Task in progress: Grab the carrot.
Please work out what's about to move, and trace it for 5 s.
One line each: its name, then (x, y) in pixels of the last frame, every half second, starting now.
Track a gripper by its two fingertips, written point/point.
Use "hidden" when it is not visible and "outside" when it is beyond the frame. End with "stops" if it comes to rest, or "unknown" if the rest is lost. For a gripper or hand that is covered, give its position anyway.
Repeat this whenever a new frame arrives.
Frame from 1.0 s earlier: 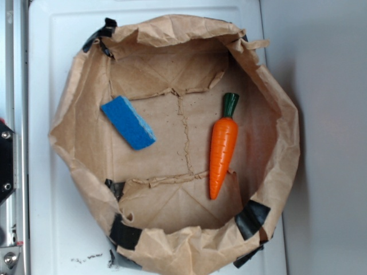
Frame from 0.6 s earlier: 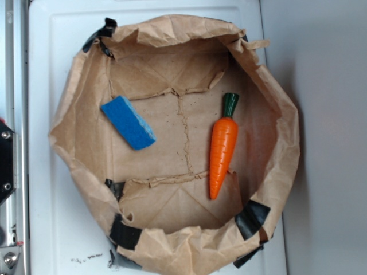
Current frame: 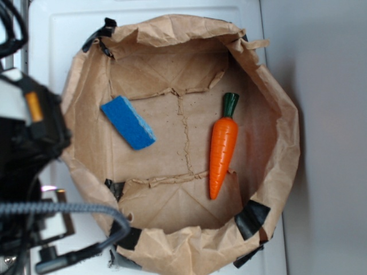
black robot gripper: (20, 152)/(57, 209) (113, 143)/(153, 205) (161, 140)/(201, 201) (166, 138)/(205, 196) (183, 132)/(218, 180) (190, 126)/(227, 174) (197, 120)/(236, 167) (195, 125)/(233, 166) (198, 129)/(231, 164) (186, 121)/(224, 160) (180, 115)/(226, 156)

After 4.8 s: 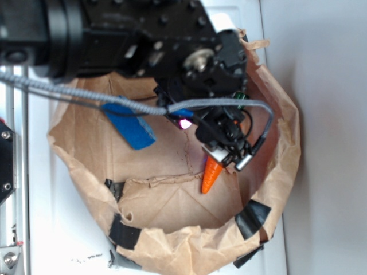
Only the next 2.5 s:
orange toy carrot: (223, 142) (223, 142) (221, 139) (213, 135) (181, 134) (155, 132)
black robot gripper: (181, 118)/(224, 158) (179, 110)/(230, 152) (193, 117)/(233, 150) (201, 124)/(228, 150) (170, 118)/(196, 148) (144, 113)/(170, 147)

